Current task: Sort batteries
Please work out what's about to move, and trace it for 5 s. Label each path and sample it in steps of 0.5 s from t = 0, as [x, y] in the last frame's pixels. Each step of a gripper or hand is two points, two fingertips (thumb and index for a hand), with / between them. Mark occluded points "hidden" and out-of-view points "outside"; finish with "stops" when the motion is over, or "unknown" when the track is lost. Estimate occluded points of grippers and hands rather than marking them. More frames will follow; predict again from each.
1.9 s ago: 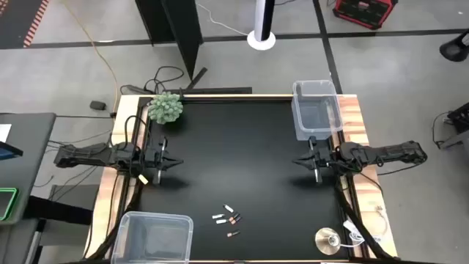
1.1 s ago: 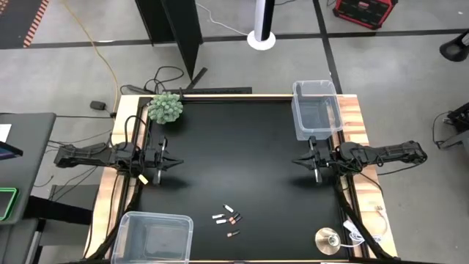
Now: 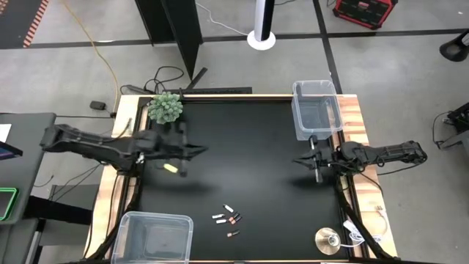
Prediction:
hand on the left: outside outside outside outside outside outside [59, 70]/[62, 76] [123, 65]/[124, 71] [221, 54]/[219, 60] [312, 40]/[307, 46] [401, 23]/[396, 30]
hand on the right: outside outside outside outside outside outside [66, 29]/[75, 29] [143, 37]/[151, 37] outside outside outside
robot's left gripper: [209, 148]/[209, 148] [229, 172]/[228, 176] [230, 190]/[226, 201] [230, 201]/[227, 212] [230, 201]/[227, 212] [229, 200]/[226, 210] [228, 202]/[227, 204] [230, 196]/[229, 198] [224, 189]/[224, 191] [181, 228]/[181, 230] [166, 227]/[167, 236]
robot's right gripper: [293, 160]/[293, 159] [307, 148]/[306, 147] [315, 140]/[315, 138] [314, 137]/[314, 135] [314, 137]/[314, 135] [314, 137]/[313, 135] [314, 137]/[314, 135] [314, 137]/[314, 135] [314, 137]/[314, 135] [314, 135]/[313, 134] [309, 146]/[309, 144]

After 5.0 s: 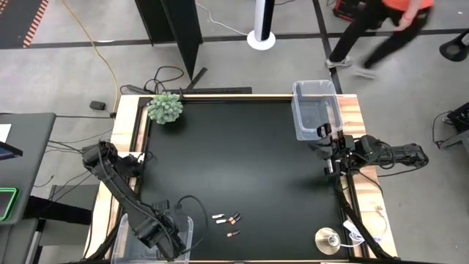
black and copper battery: [233, 233] [233, 233] [233, 233] [233, 233] [233, 233] [233, 233] [233, 234] [234, 235] [247, 199] [277, 155] hidden
robot's left gripper: [166, 227]/[167, 236] [173, 220]/[174, 236] [196, 206]/[196, 222] [203, 191]/[206, 207] [203, 191]/[207, 207] [203, 192]/[207, 208] [204, 192]/[207, 207] [204, 192]/[207, 207] [209, 193]/[212, 208] [212, 190]/[216, 205] [220, 187]/[222, 200]
robot's right gripper: [309, 146]/[309, 144] [292, 167]/[289, 154] [261, 204]/[257, 194] [245, 234]/[240, 225] [236, 243]/[231, 234] [236, 237]/[232, 229] [236, 235]/[235, 232] [236, 235]/[236, 234] [237, 214]/[236, 213] [280, 151]/[280, 150] [316, 113]/[317, 112]

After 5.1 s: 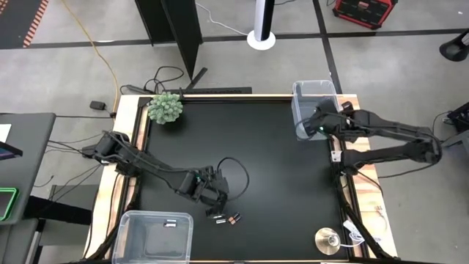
robot's left gripper: [219, 186]/[221, 199] [216, 188]/[217, 201] [218, 197]/[219, 210] [216, 206]/[216, 218] [218, 208]/[217, 220] [217, 205]/[217, 212] [219, 203]/[219, 205] [221, 198]/[221, 200] [183, 238]/[183, 240] [155, 250]/[155, 252] [147, 235]/[149, 249]
robot's right gripper: [318, 111]/[319, 110] [316, 105]/[325, 101] [302, 108]/[313, 103] [287, 121]/[295, 114] [279, 134]/[285, 125] [278, 135]/[285, 126] [274, 139]/[281, 130] [270, 158]/[274, 146] [254, 199]/[254, 186] [239, 232]/[235, 221] [241, 227]/[236, 217]

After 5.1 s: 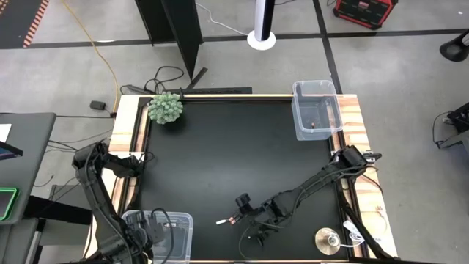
black and copper battery: [236, 220] [236, 222] [235, 224] [236, 228] [233, 226] [249, 208] [262, 196] hidden hidden hidden hidden
robot's left gripper: [146, 234]/[149, 250] [150, 240]/[152, 257] [153, 238]/[155, 255] [155, 237]/[156, 254] [181, 232]/[180, 250] [211, 214]/[209, 232] [219, 202]/[220, 219] [216, 194]/[218, 209] [221, 191]/[223, 206] [220, 197]/[222, 211] [220, 207]/[222, 221]
robot's right gripper: [242, 228]/[237, 217] [241, 229]/[236, 219] [239, 225]/[237, 219] [240, 227]/[240, 226] [234, 226]/[234, 226] [259, 219]/[259, 218] [269, 175]/[269, 174] [307, 124]/[307, 123] [315, 109]/[317, 108] [308, 109]/[318, 104] [285, 131]/[293, 123]

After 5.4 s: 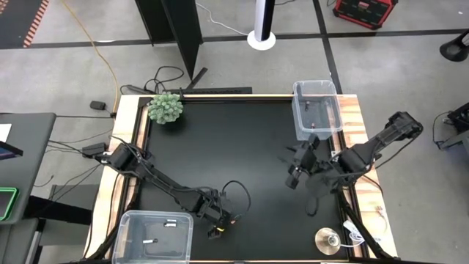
white battery: hidden hidden hidden hidden [210, 252] hidden hidden [161, 233] [160, 234] hidden hidden
robot's left gripper: [221, 211]/[222, 225] [219, 212]/[220, 214] [224, 214]/[224, 216] [226, 223]/[226, 225] [206, 256]/[204, 258] [183, 235]/[183, 238] [159, 234]/[159, 236] [156, 228]/[158, 240] [156, 234]/[158, 247] [158, 238]/[159, 251] [159, 237]/[161, 250]
robot's right gripper: [277, 156]/[283, 146] [277, 162]/[283, 151] [278, 162]/[283, 151] [277, 167]/[282, 155] [274, 167]/[280, 156] [260, 187]/[263, 175] [242, 218]/[239, 206] [239, 222]/[234, 211] [241, 221]/[236, 210] [240, 223]/[235, 212] [237, 219]/[236, 217]

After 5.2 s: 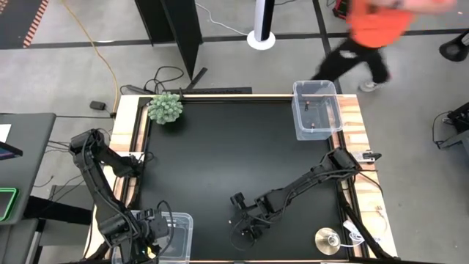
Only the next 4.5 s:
black and copper battery: [234, 220] [254, 186] [274, 152] [295, 118] hidden hidden hidden [303, 119] hidden hidden
robot's left gripper: [160, 237]/[161, 250] [171, 239]/[170, 253] [184, 228]/[182, 242] [194, 217]/[194, 232] [200, 208]/[201, 222] [200, 207]/[202, 221] [200, 209]/[202, 223] [198, 214]/[199, 228] stops
robot's right gripper: [236, 219]/[236, 218] [237, 213]/[236, 213] [258, 184]/[258, 184] [292, 122]/[292, 122] [312, 103]/[312, 103] [307, 104]/[316, 101] [296, 126]/[304, 118] [298, 132]/[304, 123] [296, 135]/[299, 131] [291, 142]/[293, 139]

